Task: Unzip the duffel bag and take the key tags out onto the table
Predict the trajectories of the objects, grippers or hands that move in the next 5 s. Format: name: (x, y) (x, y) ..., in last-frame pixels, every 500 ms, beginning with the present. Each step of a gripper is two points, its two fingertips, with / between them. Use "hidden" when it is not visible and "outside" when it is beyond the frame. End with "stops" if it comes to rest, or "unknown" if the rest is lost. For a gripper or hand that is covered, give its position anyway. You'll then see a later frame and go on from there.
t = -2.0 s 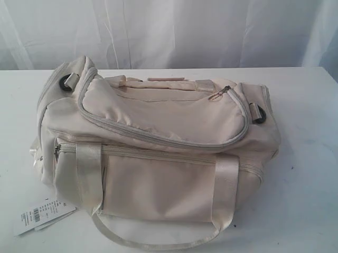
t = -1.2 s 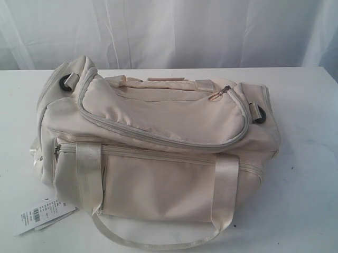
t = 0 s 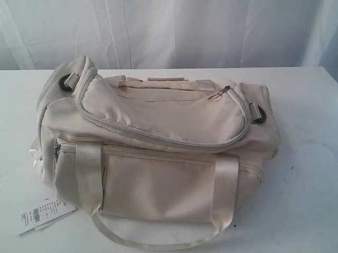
robot's right gripper: outside outside outside outside outside (217, 28)/(217, 28) (197, 93)/(212, 79) (202, 107)/(214, 91) (207, 106)/(210, 102) (218, 85)/(219, 85) (236, 78)/(236, 77)

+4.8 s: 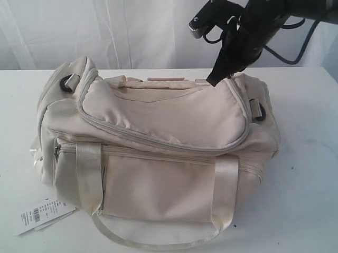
robot's left gripper: outside outside outside (48, 84)/(50, 85) (52, 98)/(54, 99) (53, 98)/(55, 98) (54, 97)/(56, 98) (54, 97)/(56, 98) stops
robot's right gripper: (225, 70)/(226, 70) (246, 87)/(247, 87) (244, 95)/(245, 94) (240, 97)/(240, 97) (240, 97)/(240, 97) (250, 114)/(251, 114) (252, 137)/(253, 137) (256, 161)/(256, 161) (216, 165)/(216, 165) (203, 159)/(203, 159) (160, 166)/(160, 165)

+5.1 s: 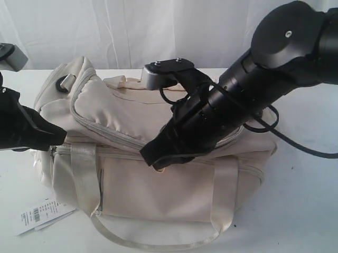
robot's left gripper: (56, 96)/(58, 97) (57, 96)/(59, 96) (59, 95)/(61, 96) (59, 91)/(61, 92) (20, 75)/(22, 76) (14, 72)/(17, 73) stops
robot's right gripper: (152, 163)/(153, 163) (124, 144)/(125, 144) (107, 137)/(108, 137) (71, 124)/(72, 124) (58, 105)/(59, 104) (47, 92)/(48, 91) (53, 70)/(54, 70) (68, 65)/(69, 65) (94, 53)/(94, 53) (95, 50)/(96, 50) (103, 49)/(104, 49)

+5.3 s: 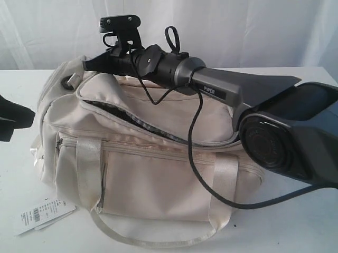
cream duffel bag: (156, 146) (155, 147) (155, 147) (155, 147) (155, 147) (155, 147) (155, 147) (155, 147) (155, 145) (155, 139) (155, 132)
robot's left gripper: (16, 71)/(18, 71) (16, 71)/(18, 71) (16, 71)/(18, 71) (18, 73)/(20, 74) (20, 80)/(22, 81) (22, 79)/(24, 79) (24, 78)/(27, 78) (27, 79)/(29, 80) stops
robot's right gripper: (105, 59)/(106, 59) (84, 69)/(117, 63) (65, 75)/(99, 61) (92, 91)/(105, 83) (115, 59)/(115, 59) (184, 149)/(184, 149) (156, 143)/(161, 116) (139, 141)/(143, 119) (143, 123)/(144, 121) (147, 22)/(148, 20) (170, 12)/(171, 10)

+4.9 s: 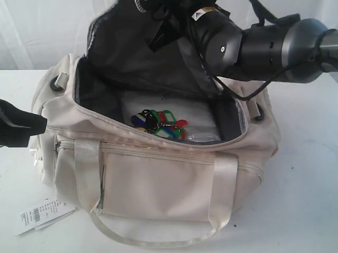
robot's left gripper: (28, 80)/(30, 80) (29, 79)/(31, 80) (29, 79)/(31, 79) (29, 79)/(32, 79) (30, 79)/(32, 79) (30, 79)/(32, 79) (25, 81)/(28, 82) (43, 24)/(45, 25) (79, 50)/(80, 50) (84, 91)/(85, 92) (88, 92)/(89, 93)
robot's right gripper: outside (186, 38)/(187, 38) (192, 56)/(207, 55) (186, 28)/(212, 30) (179, 28)/(191, 29) (186, 124)/(186, 124) (196, 131)/(196, 131) (202, 129)/(202, 129) (193, 124)/(193, 124) (171, 171)/(171, 171) (161, 119)/(166, 114)

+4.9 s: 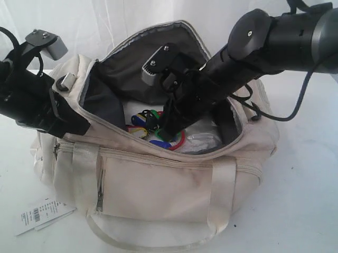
ring of colourful key tags: (156, 130) (156, 130) (155, 130) (152, 130) (153, 130) (157, 130) (159, 129) (160, 129) (166, 125) (180, 117) (194, 108)
robot's right gripper: (160, 127)/(160, 127) (162, 135)/(184, 125) (160, 139)/(183, 134) (148, 140)/(161, 139) (165, 124)/(178, 122) (159, 131)/(183, 130) (157, 137)/(174, 139) (159, 138)/(166, 138) (168, 97)/(175, 98) (174, 85)/(181, 85) (186, 66)/(194, 65)

